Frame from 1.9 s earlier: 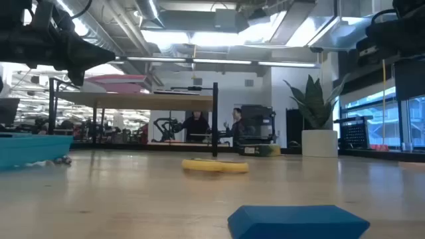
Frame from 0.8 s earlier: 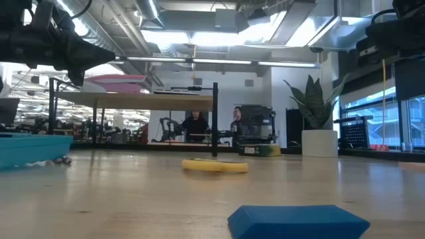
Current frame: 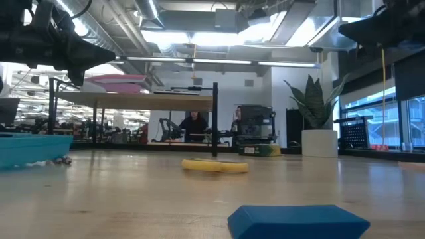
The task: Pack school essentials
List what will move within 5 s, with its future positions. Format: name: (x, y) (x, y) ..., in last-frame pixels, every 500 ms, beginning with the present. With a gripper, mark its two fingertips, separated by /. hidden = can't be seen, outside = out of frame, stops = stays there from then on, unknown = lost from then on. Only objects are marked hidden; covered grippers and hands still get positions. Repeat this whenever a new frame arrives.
robot's left gripper: (115, 56)/(115, 56) (115, 56)/(115, 56) (110, 22)/(110, 22) (130, 8)/(130, 8) (129, 9)/(129, 9) (118, 4)/(118, 4) stops
robot's right gripper: (337, 30)/(337, 30) (304, 24)/(304, 24) outside outside (318, 9)/(318, 9) (302, 27)/(302, 38) (257, 81)/(270, 93) (230, 134)/(244, 141) (231, 167)/(244, 170) (235, 174)/(244, 175) (236, 174)/(239, 175)

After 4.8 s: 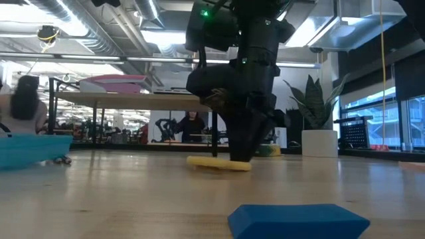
yellow-handled scissors: (218, 163) (221, 160) (224, 156) (225, 155) (226, 154) (226, 153) (226, 153) (216, 121) (210, 113) stops
robot's left gripper: (118, 4)/(118, 4) (118, 4)/(118, 4) (78, 3)/(78, 3) (4, 5)/(4, 4) outside outside outside outside outside outside outside
robot's right gripper: (237, 175)/(240, 175) (236, 174)/(239, 174) (242, 161)/(243, 161) (244, 159)/(246, 160) (244, 159)/(246, 159) (244, 158)/(245, 158) (244, 158)/(246, 158) (231, 125)/(233, 125) (226, 120)/(227, 120) stops

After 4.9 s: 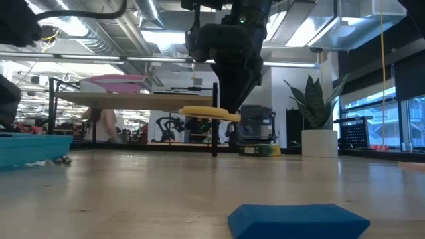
yellow-handled scissors: (209, 114) (210, 114) (207, 108) (185, 75) (150, 38) (99, 16) (49, 26) (18, 66) (18, 110) (26, 112) (35, 112)
translucent white plastic bin: hidden hidden (31, 153) (31, 153) (31, 153) (31, 153) (31, 153) (31, 153) (35, 155) (57, 160) (94, 161)
teal plastic lid: (32, 150) (50, 150) (65, 151) (65, 151) (65, 151) (65, 151) (65, 151) (65, 151) (68, 150) (72, 149) hidden
small bundle of pens: (54, 161) (75, 160) (91, 159) (91, 159) (91, 159) (91, 159) (91, 159) (91, 159) (93, 159) (95, 159) hidden
robot's left gripper: outside outside (45, 100)/(45, 100) (10, 31)/(10, 31) outside outside outside outside outside outside (1, 0)/(1, 0)
robot's right gripper: (225, 120)/(226, 120) (227, 121)/(228, 121) (230, 119)/(231, 119) (204, 81)/(204, 82) (176, 59)/(176, 61) (100, 22)/(102, 26) (50, 35)/(53, 39) (14, 77)/(18, 79) (39, 127)/(41, 128) (75, 148)/(75, 148) (107, 153)/(106, 153)

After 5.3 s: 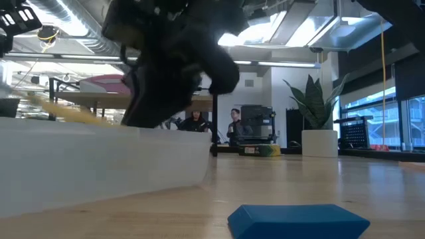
robot's left gripper: (1, 3)/(1, 3) outside outside outside outside outside (15, 1)/(15, 1) (28, 4)/(28, 4) (83, 9)/(83, 9) (140, 19)/(140, 19) (154, 25)/(154, 25)
robot's right gripper: (122, 140)/(120, 140) (134, 138)/(130, 137) (136, 140)/(132, 139) (147, 155)/(142, 153) (149, 156)/(138, 151) (145, 84)/(141, 87) (195, 40)/(193, 47) (242, 6)/(240, 13) outside/(277, 3) (286, 33)/(293, 35) (263, 69)/(270, 70)

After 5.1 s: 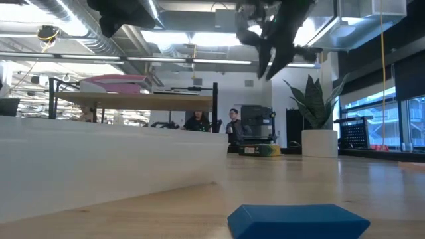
green and yellow crayon box: (260, 150) (260, 150) (260, 150) (260, 150) (260, 150) (264, 151) (268, 151) (268, 151) (268, 151) (273, 152) (280, 155)
robot's right gripper: (258, 81)/(265, 83) (256, 112)/(262, 114) (257, 124)/(262, 125) (254, 137)/(260, 138) (260, 143)/(265, 144) (259, 148)/(265, 150) (276, 157)/(281, 157) (260, 125)/(264, 125) (265, 146)/(269, 145) (272, 151)/(276, 150) (277, 150)/(281, 151)

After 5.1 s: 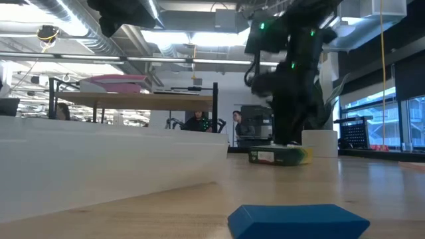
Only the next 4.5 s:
green and yellow crayon box: (281, 155) (282, 155) (282, 155) (282, 155) (282, 155) (282, 155) (283, 154) (281, 151) (282, 134) (260, 93)
robot's right gripper: (278, 142)/(282, 143) (294, 82)/(298, 86) (315, 97)/(318, 101) (310, 115)/(317, 122) (295, 134)/(301, 142) (296, 145)/(302, 154) (298, 148)/(300, 152) (294, 145)/(295, 145) (290, 115)/(290, 115) (268, 72)/(268, 72)

